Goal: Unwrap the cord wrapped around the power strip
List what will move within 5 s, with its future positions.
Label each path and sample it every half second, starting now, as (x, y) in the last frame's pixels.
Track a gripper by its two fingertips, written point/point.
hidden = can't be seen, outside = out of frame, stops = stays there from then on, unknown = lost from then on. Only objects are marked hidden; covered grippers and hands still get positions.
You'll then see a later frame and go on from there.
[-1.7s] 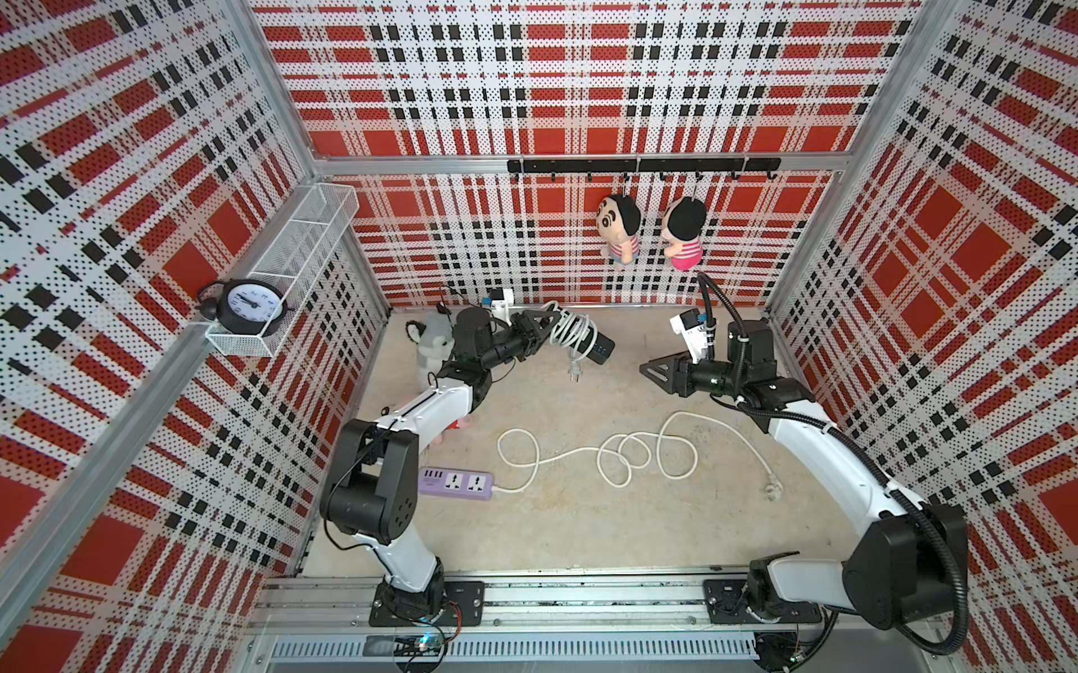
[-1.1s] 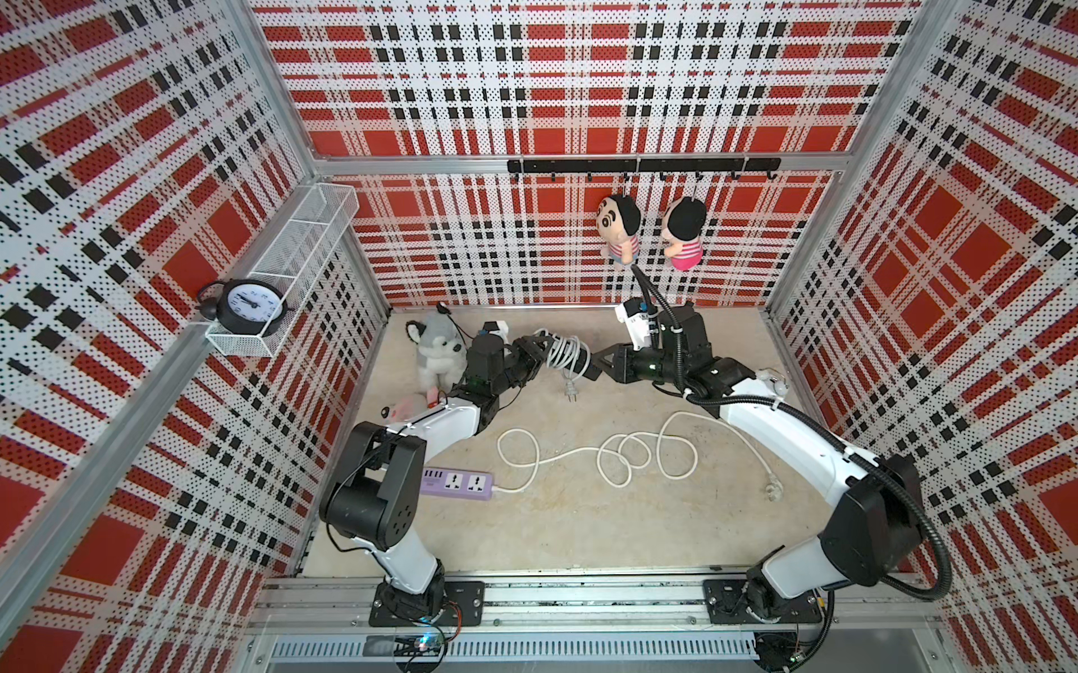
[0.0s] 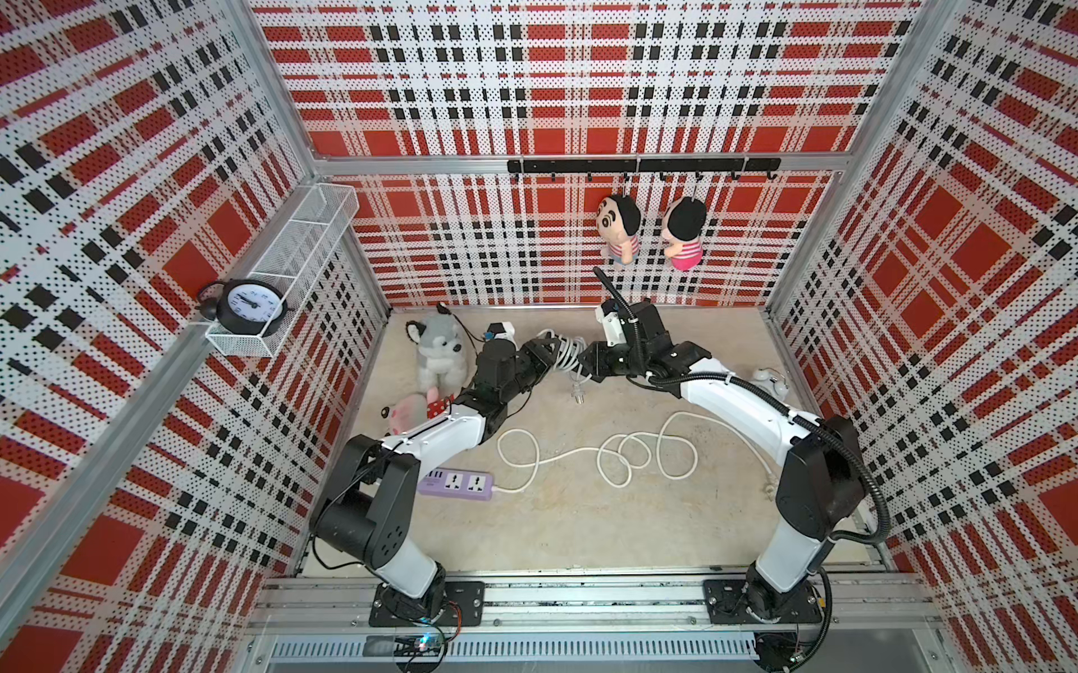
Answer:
black power strip: (571, 353) (570, 353) (571, 354) (573, 356) (580, 361) (588, 369) (594, 374) (596, 377) (601, 385) (603, 387) (594, 379)
white cord of black power strip: (571, 355) (570, 355) (571, 355) (573, 355) (577, 358) (581, 363) (588, 363) (593, 362) (598, 374) (595, 381) (586, 376)
robot's left gripper: (552, 352)/(559, 342) (552, 354)/(559, 344) (552, 352)/(558, 342) (552, 351)/(557, 341) (560, 355)/(566, 347) (569, 358)/(575, 350) (573, 360)/(582, 355) (580, 360)/(592, 358) (583, 372)/(593, 368) (583, 373)/(591, 367) (569, 366)/(574, 359)
robot's right gripper: (579, 358)/(588, 358) (580, 361)/(582, 361) (580, 360)/(582, 360) (584, 351)/(586, 351) (592, 350)/(594, 350) (585, 354)/(587, 353) (612, 340)/(614, 340) (611, 326)/(612, 326) (627, 333)/(629, 334) (627, 334)/(638, 335) (632, 383)/(639, 383)

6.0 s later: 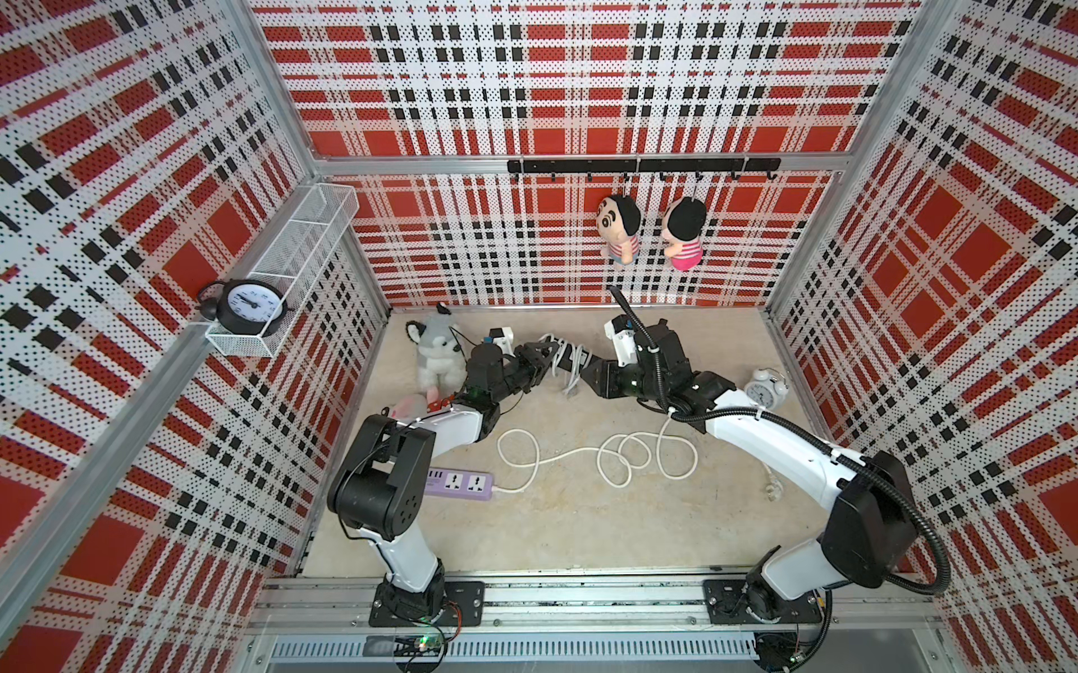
black power strip: (573, 360) (569, 360) (568, 360) (565, 359) (560, 347) (563, 335) stops
white cord of black power strip: (568, 362) (564, 364) (563, 365) (563, 364) (558, 352) (557, 340) stops
robot's left gripper: (554, 356)/(558, 346) (553, 358)/(558, 348) (555, 358)/(561, 348) (551, 358)/(559, 349) (539, 349)/(541, 337) (539, 333)/(539, 321) stops
robot's right gripper: (581, 374)/(593, 373) (570, 374)/(585, 372) (571, 378)/(581, 377) (579, 387)/(583, 386) (576, 395)/(587, 393) (572, 373)/(578, 371) (563, 379)/(573, 375) (562, 364)/(573, 362) (562, 344)/(568, 344) (562, 350)/(568, 350) (555, 365)/(565, 366)

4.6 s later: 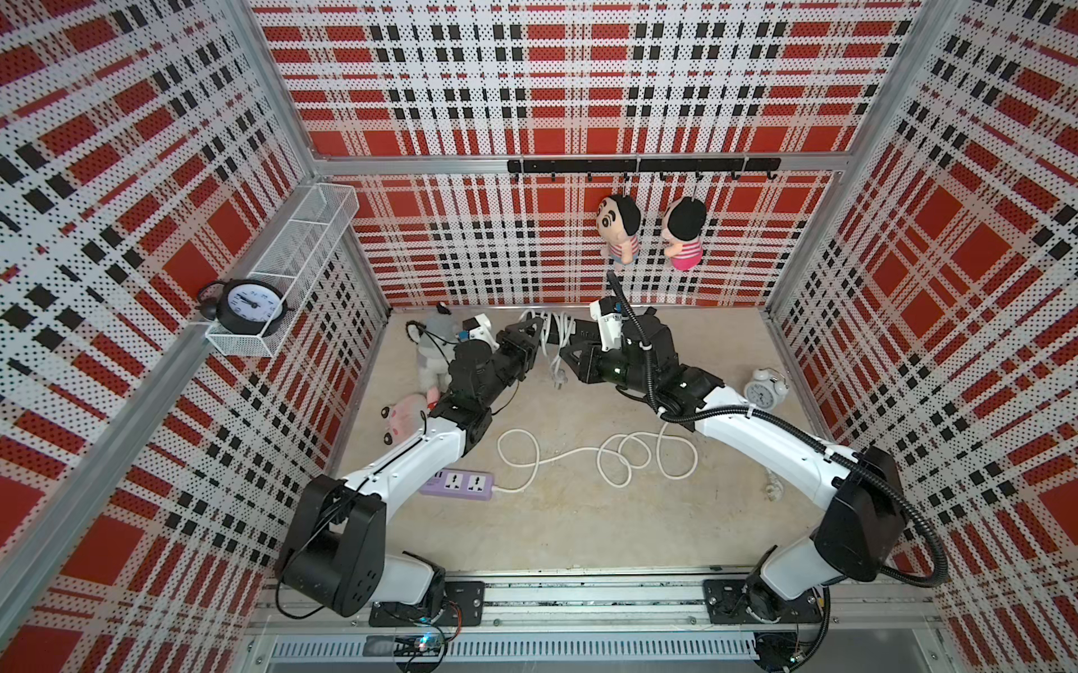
black power strip: (563, 330) (563, 328) (564, 328) (564, 336) (541, 335) (504, 334) (466, 335) (483, 332) (523, 310) (548, 299) (557, 295)
white cord of black power strip: (556, 335) (556, 335) (558, 336) (561, 342) (563, 336) (569, 334) (574, 337) (578, 351) (558, 362) (526, 367) (517, 377)
robot's left gripper: (540, 332)/(541, 320) (540, 331)/(541, 319) (542, 332)/(544, 320) (541, 338)/(545, 326) (528, 337)/(534, 327) (482, 332)/(486, 320) (432, 335)/(436, 323) (461, 331)/(466, 320) (494, 306)/(499, 295) (521, 293)/(523, 281) (526, 291)/(527, 279)
robot's right gripper: (561, 352)/(567, 352) (555, 365)/(564, 366) (549, 359)/(559, 360) (561, 357)/(564, 357) (586, 337)/(588, 338) (656, 338)/(659, 338) (703, 340)/(707, 341) (696, 361)/(701, 362) (681, 349)/(701, 350) (580, 378)/(590, 369) (546, 375)/(560, 360)

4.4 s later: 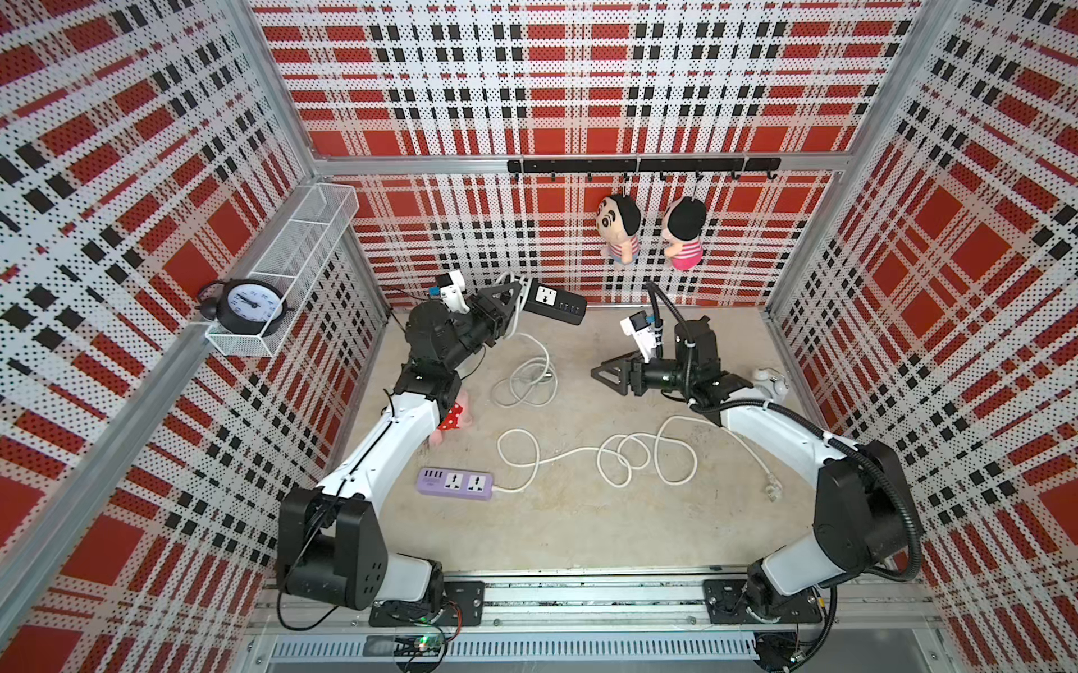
black power strip: (546, 299) (555, 296) (568, 298) (572, 306) (568, 324) (566, 343) (564, 340) (565, 328) (570, 320) (555, 319) (536, 318)
white cord of black power strip: (527, 365) (519, 375) (520, 387) (525, 392) (531, 389) (533, 395) (533, 395) (536, 390) (538, 386) (550, 385) (582, 376)
robot's left gripper: (517, 297)/(519, 285) (524, 291)/(526, 279) (544, 298)/(545, 286) (545, 301)/(548, 289) (541, 314)/(548, 306) (543, 341)/(551, 335) (545, 332)/(552, 325) (542, 317)/(550, 310) (548, 313)/(554, 305) (530, 320)/(533, 312) (507, 314)/(508, 305)
robot's right gripper: (592, 372)/(602, 366) (552, 380)/(565, 365) (534, 342)/(542, 332) (535, 338)/(536, 337) (574, 337)/(575, 336) (611, 311)/(628, 302) (603, 347)/(618, 341) (569, 365)/(583, 363) (570, 355)/(570, 355) (609, 350)/(610, 351) (656, 354)/(658, 354)

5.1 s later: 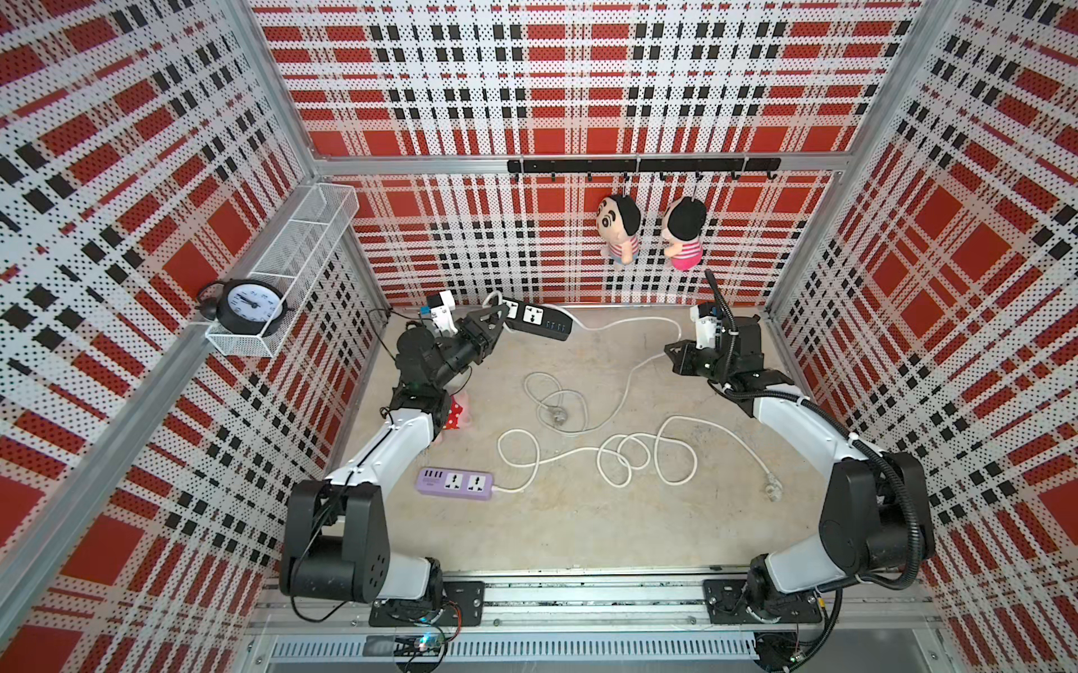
black power strip: (532, 318) (520, 328) (541, 338) (563, 347) (577, 350) (584, 346) (593, 338) (593, 332) (593, 326) (588, 330) (583, 333)
white cord of black power strip: (590, 374) (640, 367) (632, 378) stops
robot's left gripper: (503, 316)/(505, 307) (488, 324)/(493, 315) (515, 327)/(524, 320) (544, 336)/(553, 330) (555, 333)/(565, 328) (552, 333)/(565, 326) (531, 325)/(550, 316) (559, 318)/(563, 316) (559, 319)/(573, 313) (560, 310)/(571, 306) (559, 311)/(566, 308)
robot's right gripper: (669, 348)/(671, 348) (700, 330)/(702, 330) (675, 339)/(693, 336) (597, 371)/(617, 348) (577, 374)/(595, 354) (576, 371)/(588, 358) (609, 352)/(625, 335) (601, 341)/(616, 322) (587, 346)/(600, 328) (581, 354)/(592, 336) (579, 356)/(593, 337)

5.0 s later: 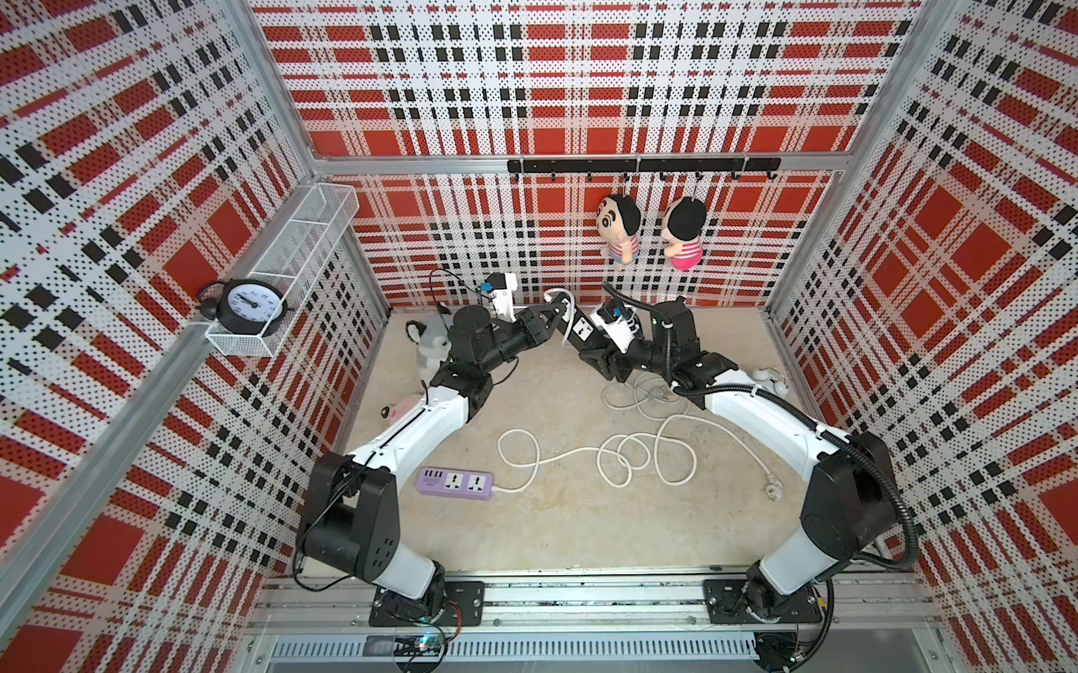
black power strip: (583, 333) (569, 315) (574, 315) (551, 310) (529, 314) (533, 379) (531, 392) stops
robot's left gripper: (559, 311)/(566, 308) (543, 296)/(550, 291) (546, 296)/(552, 290) (522, 294)/(530, 288) (506, 299)/(517, 294) (531, 357)/(542, 357) (531, 369)/(541, 370) (517, 380)/(536, 383) (523, 332)/(550, 338) (523, 382)/(552, 384) (519, 381)/(546, 383)
robot's right gripper: (579, 356)/(593, 337) (608, 367)/(621, 348) (589, 375)/(595, 368) (598, 373)/(598, 372) (631, 333)/(633, 332) (645, 340)/(647, 339) (645, 347)/(647, 347) (638, 352)/(640, 351) (630, 359)/(649, 355) (688, 365)/(693, 365) (666, 394)/(683, 392)

